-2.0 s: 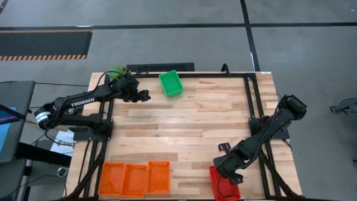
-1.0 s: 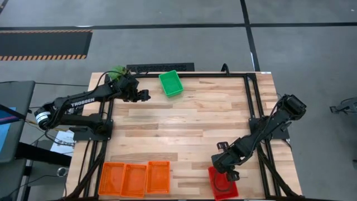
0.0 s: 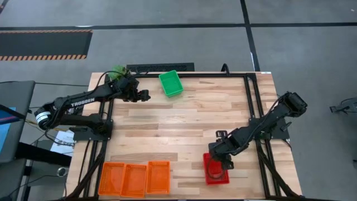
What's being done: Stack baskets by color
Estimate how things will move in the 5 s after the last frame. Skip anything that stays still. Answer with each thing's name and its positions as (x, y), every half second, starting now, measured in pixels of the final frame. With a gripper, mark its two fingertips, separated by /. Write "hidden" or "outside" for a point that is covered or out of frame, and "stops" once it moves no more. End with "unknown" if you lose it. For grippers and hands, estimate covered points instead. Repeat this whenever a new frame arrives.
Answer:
red basket: (216, 168) (214, 159) (212, 149) (210, 140) (206, 111) (203, 93) stops
orange basket: (112, 179) (112, 179) (112, 179) (112, 179) (112, 179) (112, 179) (112, 179) (112, 179) (112, 179) (126, 181) (149, 165)
orange basket: (134, 180) (134, 180) (134, 180) (134, 180) (134, 180) (134, 180) (134, 180) (134, 180) (134, 180) (147, 180) (170, 171)
orange basket: (158, 177) (158, 177) (158, 177) (158, 177) (158, 177) (158, 177) (158, 177) (158, 177) (158, 177) (170, 176) (192, 171)
robot's left gripper: (144, 97)/(150, 97) (145, 98)/(150, 98) (145, 98)/(150, 98) (145, 98)/(150, 98) (144, 97)/(150, 97) (146, 103)/(151, 103) (140, 131)/(144, 134) (117, 156)/(124, 158) (118, 177)/(118, 177) (134, 183)/(134, 183) (160, 159)/(160, 159)
robot's right gripper: (219, 157)/(218, 149) (215, 161)/(215, 155) (213, 158)/(213, 158) (206, 133)/(206, 132) (201, 97)/(201, 97) (201, 79)/(201, 78) (200, 85)/(200, 84) (209, 85)/(210, 84) (212, 86)/(212, 85) (214, 89)/(215, 87) (218, 92)/(218, 90)

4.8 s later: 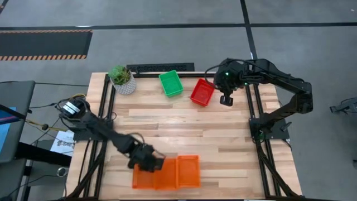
orange basket: (144, 173) (158, 152) (158, 152) (157, 150) (156, 149) (157, 151) (160, 147) (161, 137) (179, 127) (190, 147) (202, 167)
orange basket: (166, 174) (176, 166) (176, 166) (176, 166) stops
orange basket: (189, 171) (198, 170) (198, 170) (198, 170) (199, 170) (199, 170) (202, 171) stops
robot's left gripper: (153, 171)/(153, 171) (166, 152)/(166, 152) (140, 122)/(140, 122) (121, 105)/(126, 106) (119, 105)/(124, 107) (119, 105)/(123, 107) (119, 104)/(123, 106) (118, 102)/(123, 104) stops
robot's right gripper: (216, 90)/(217, 88) (212, 93)/(212, 91) (178, 109)/(179, 104) (161, 130)/(162, 123) (163, 144)/(163, 138) (163, 143)/(164, 137) (164, 138)/(165, 135) (160, 122)/(160, 122) (189, 113)/(189, 113) (207, 148)/(207, 148) (207, 156)/(207, 156)

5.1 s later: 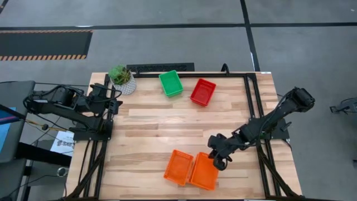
orange basket: (178, 167) (178, 167) (178, 167) (178, 167) (178, 167) (178, 167) (179, 166) (180, 164) (182, 163) (192, 165) (202, 167)
robot's right gripper: (208, 157)/(208, 157) (206, 160)/(206, 159) (206, 160)/(206, 160) (206, 162)/(207, 156) (198, 150)/(199, 144) (189, 147)/(191, 141) (182, 152)/(183, 145) (183, 157)/(183, 150) (181, 148)/(182, 148) (189, 126)/(189, 126) (207, 151)/(207, 151)

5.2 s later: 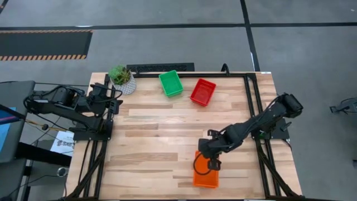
robot's left gripper: (117, 99)/(122, 101) (117, 99)/(122, 101) (117, 99)/(122, 101) (117, 99)/(122, 101) (117, 99)/(122, 101) (120, 95)/(124, 97) (113, 82)/(116, 87) (115, 93)/(115, 98) (124, 107)/(123, 113) (131, 115)/(131, 121) (138, 120)/(137, 125)
robot's right gripper: (206, 154)/(206, 154) (207, 159)/(207, 158) (205, 157)/(205, 156) (205, 157)/(205, 155) (204, 157)/(204, 152) (207, 132)/(208, 128) (239, 100)/(238, 95) (239, 106)/(238, 102) (230, 114)/(228, 110) (226, 118)/(225, 113) (225, 119)/(224, 114)

